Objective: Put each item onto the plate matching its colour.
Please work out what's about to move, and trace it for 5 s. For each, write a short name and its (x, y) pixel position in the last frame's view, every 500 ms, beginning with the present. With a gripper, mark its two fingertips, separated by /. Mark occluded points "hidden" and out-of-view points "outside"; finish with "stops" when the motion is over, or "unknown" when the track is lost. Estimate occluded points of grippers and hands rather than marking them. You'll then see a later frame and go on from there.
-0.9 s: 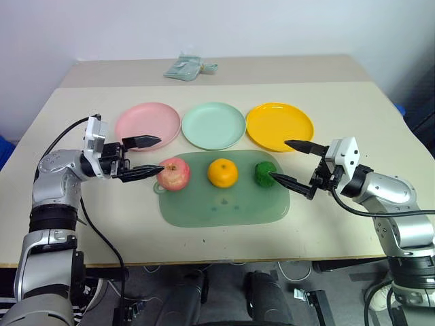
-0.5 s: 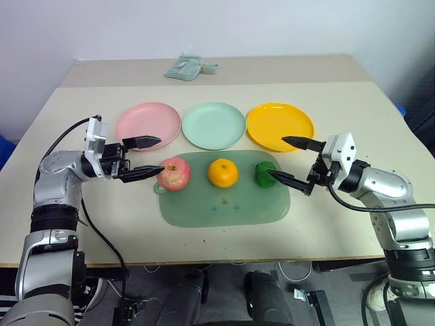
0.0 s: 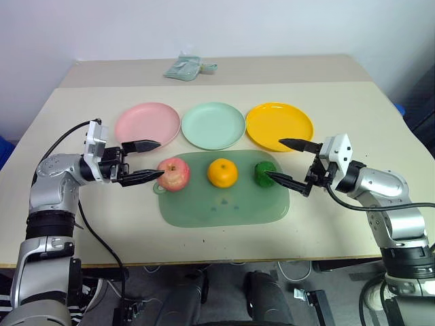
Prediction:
red apple: (173, 174) (173, 174) (173, 174) (174, 174) (171, 166) (147, 130) (142, 123) (143, 128) stops
left gripper: (161, 145)/(165, 172) (154, 146)/(158, 173) (171, 153)/(177, 179) (178, 153)/(184, 179) (176, 148)/(183, 167) (141, 115)/(159, 122) (132, 98)/(157, 103) (175, 115)/(188, 136) (192, 131)/(197, 158) (195, 137)/(199, 165) (183, 148)/(186, 176)
right gripper: (279, 141)/(264, 172) (276, 141)/(265, 174) (275, 147)/(266, 183) (269, 147)/(262, 187) (267, 146)/(260, 186) (267, 131)/(256, 169) (268, 126)/(255, 162) (266, 130)/(253, 165) (267, 136)/(255, 169) (260, 129)/(246, 163) (232, 135)/(221, 168)

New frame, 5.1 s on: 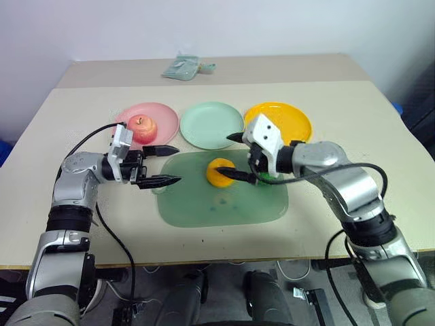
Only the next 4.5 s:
red apple: (143, 128) (142, 129) (141, 129) (141, 129) (134, 131) (134, 131) (134, 131) (133, 131) stops
orange: (223, 173) (222, 173) (229, 157) (253, 117) (282, 126) (282, 126) (282, 126) (281, 126) (279, 125) (277, 124)
green lime: (266, 174) (265, 174) (264, 173) (264, 173) (258, 172) (258, 172) (259, 172) (250, 163) (227, 143) (209, 132)
left gripper: (180, 150)/(182, 178) (174, 152)/(176, 181) (177, 148)/(181, 176) (181, 134)/(189, 162) (195, 132)/(207, 160) (188, 149)/(192, 180) (187, 156)/(188, 187) (184, 152)/(188, 181) (177, 142)/(188, 168) (173, 136)/(188, 160)
right gripper: (226, 137)/(215, 169) (224, 153)/(210, 177) (234, 143)/(219, 163) (258, 107)/(242, 121) (280, 113)/(268, 126) (265, 135)/(253, 160) (260, 155)/(250, 179) (251, 152)/(242, 171) (228, 133)/(218, 147) (219, 116)/(204, 126)

